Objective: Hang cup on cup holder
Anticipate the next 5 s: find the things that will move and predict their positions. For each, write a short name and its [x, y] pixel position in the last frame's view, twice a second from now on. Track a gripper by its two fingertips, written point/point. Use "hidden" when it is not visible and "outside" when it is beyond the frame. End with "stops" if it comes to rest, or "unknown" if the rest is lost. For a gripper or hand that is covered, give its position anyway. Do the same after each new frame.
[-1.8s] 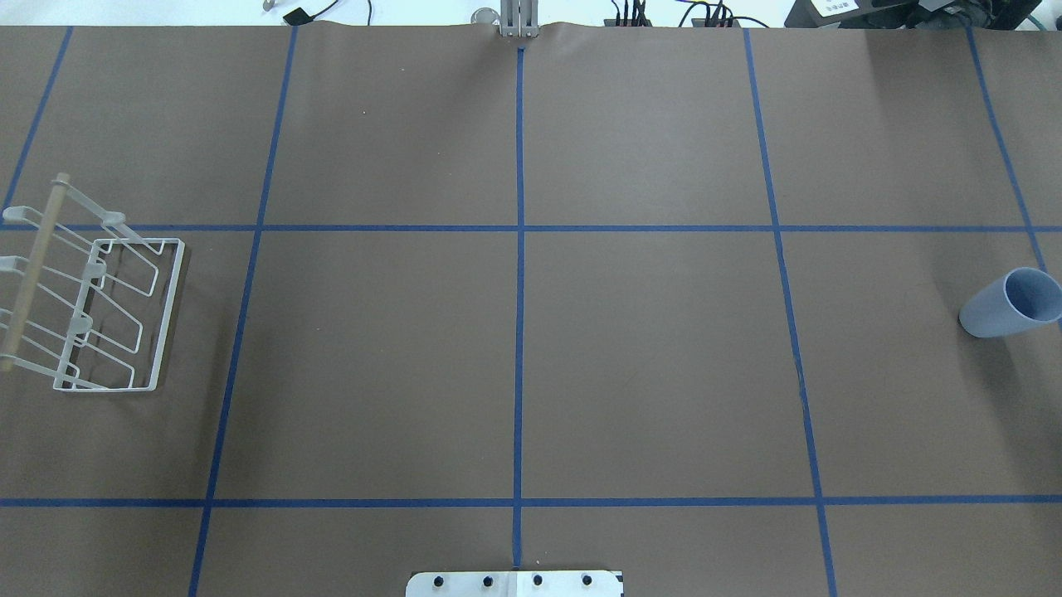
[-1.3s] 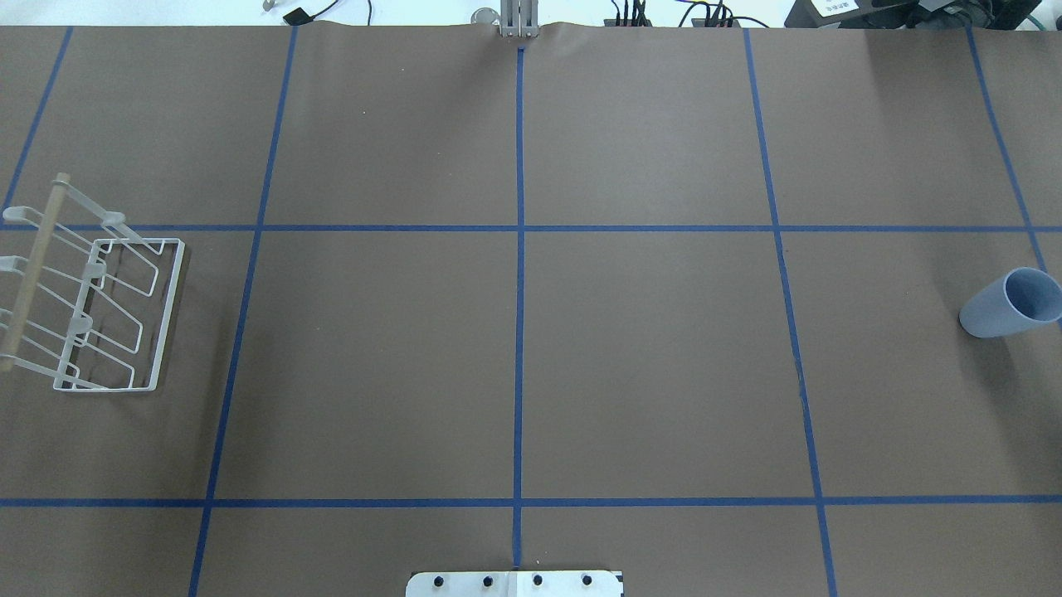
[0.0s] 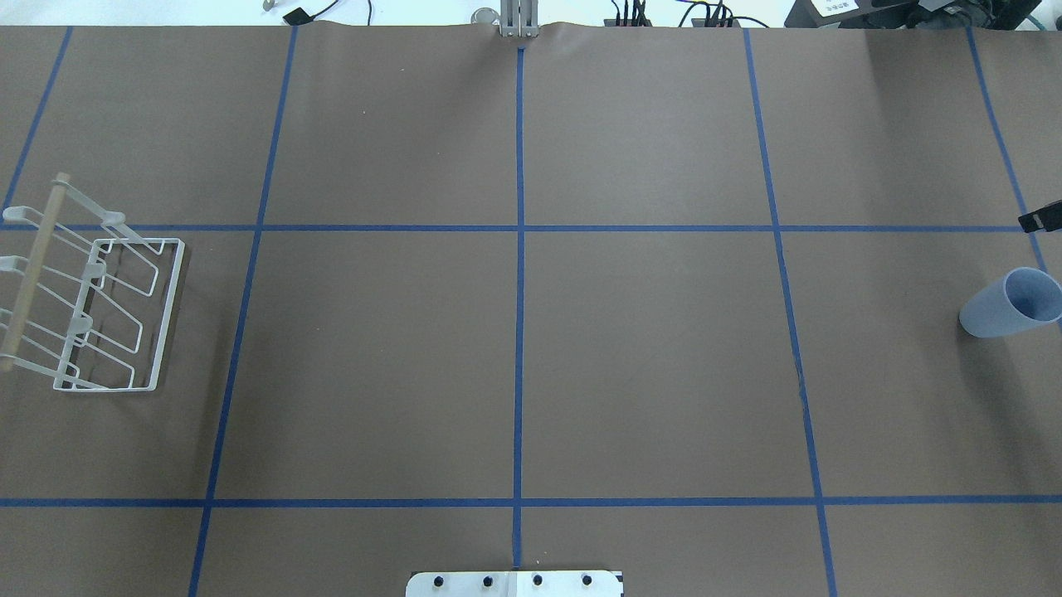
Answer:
light blue cup: [1011, 303] [1011, 303] [1011, 303] [1011, 302] [1005, 286] [995, 260] [972, 228] [927, 187] [904, 160] [831, 172] [741, 227]
robot's left gripper: outside outside outside outside outside outside outside outside outside [42, 136]/[42, 92] [193, 156]/[176, 75]
robot's right gripper: [1005, 231]/[1055, 207] [1006, 267]/[1057, 243] [1012, 282]/[1059, 258] [1010, 284]/[1041, 268] [1007, 281]/[1011, 279] [1014, 252]/[1017, 250] [982, 213]/[984, 213] [951, 175]/[952, 176] [940, 154]/[940, 155] [864, 172]/[864, 174] [762, 233]/[761, 234]

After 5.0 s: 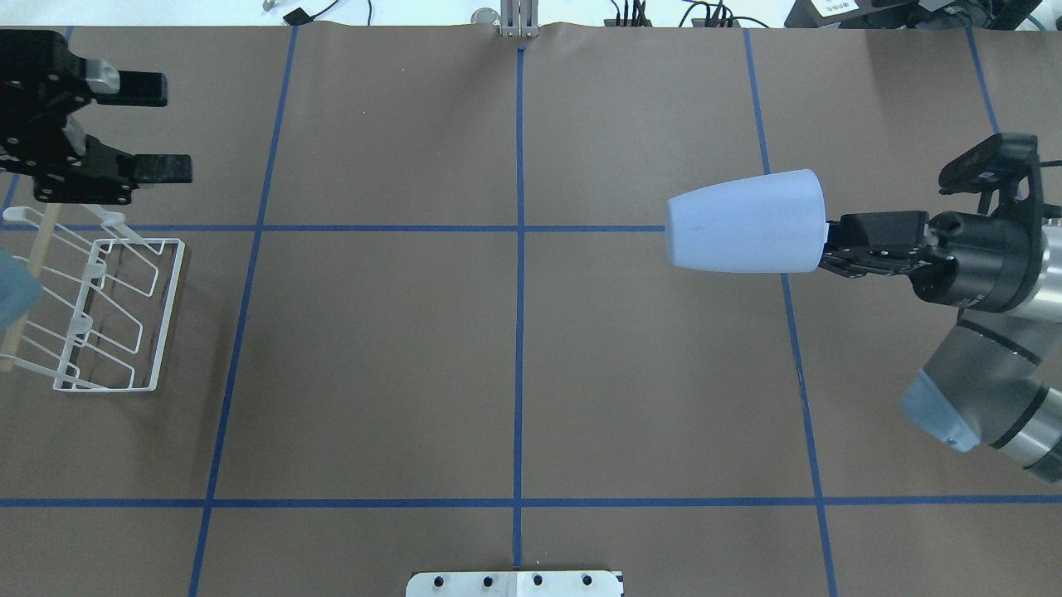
light blue cup: [748, 224] [646, 269] [556, 290] [467, 307] [424, 310] [417, 305] [412, 300] [412, 303] [402, 298] [384, 283] [320, 209]
robot's left gripper: [181, 152]/[164, 72] [301, 226]/[290, 150] [332, 270]/[328, 202] [347, 287]/[345, 221] [346, 294]/[346, 230] [351, 308]/[352, 248] [359, 311]/[361, 259] [365, 309]/[367, 267] [361, 306]/[362, 264] [333, 283]/[335, 247] [260, 205]/[270, 171]
robot's right gripper: [769, 229]/[767, 230] [672, 271]/[670, 272] [564, 311]/[563, 312] [493, 320]/[493, 321] [467, 314]/[467, 315] [463, 311]/[463, 312] [460, 306]/[459, 307] [464, 298]/[461, 303] [552, 275]/[542, 291] [607, 225]/[615, 244] [711, 155]/[736, 180]

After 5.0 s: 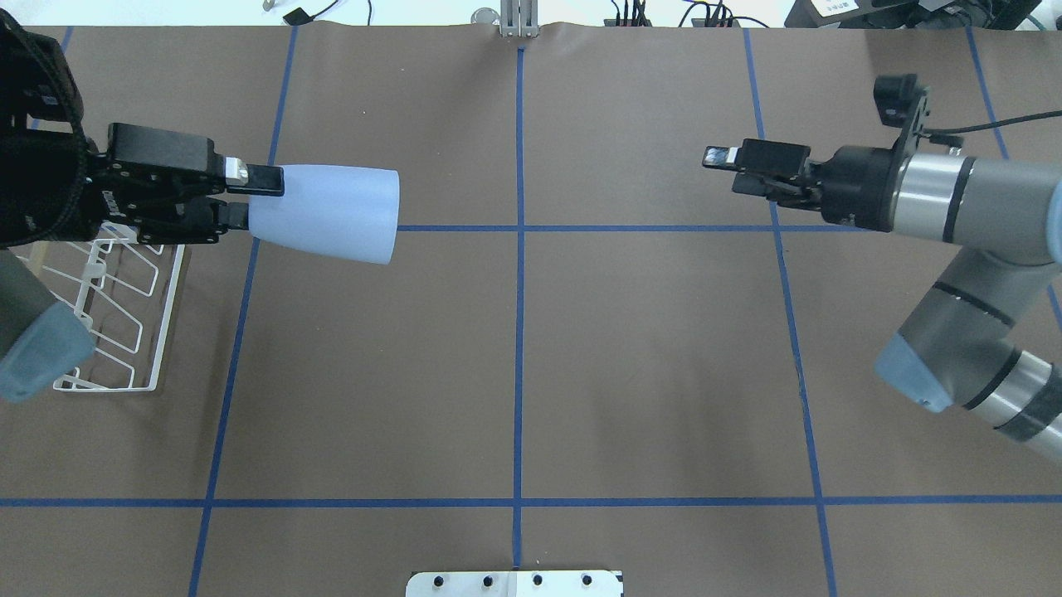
light blue cup: [327, 212] [229, 168] [171, 147] [124, 132] [98, 131] [72, 130] [93, 173] [87, 192] [96, 211] [106, 230] [117, 240]
robot's left gripper: [267, 209]/[277, 175] [158, 151]/[176, 125] [78, 118]/[104, 102] [30, 99]/[66, 92] outside/[27, 77] outside/[20, 89] outside/[52, 143] outside/[48, 164] outside/[55, 187] [16, 196]/[71, 209] [35, 210]/[88, 223]
robot's right gripper: [702, 159]/[726, 183] [836, 147]/[874, 162] [953, 180]/[1005, 176] [1040, 212]/outside outside outside outside stops

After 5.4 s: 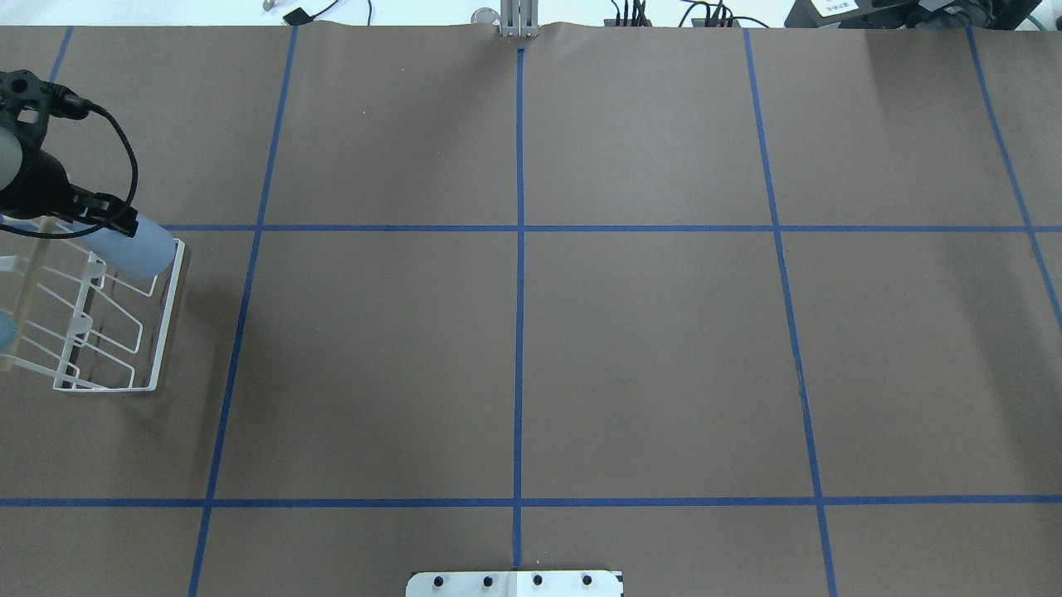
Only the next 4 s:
robot's left gripper: [42, 207]/[95, 221] [22, 189]/[99, 210] outside outside outside stops

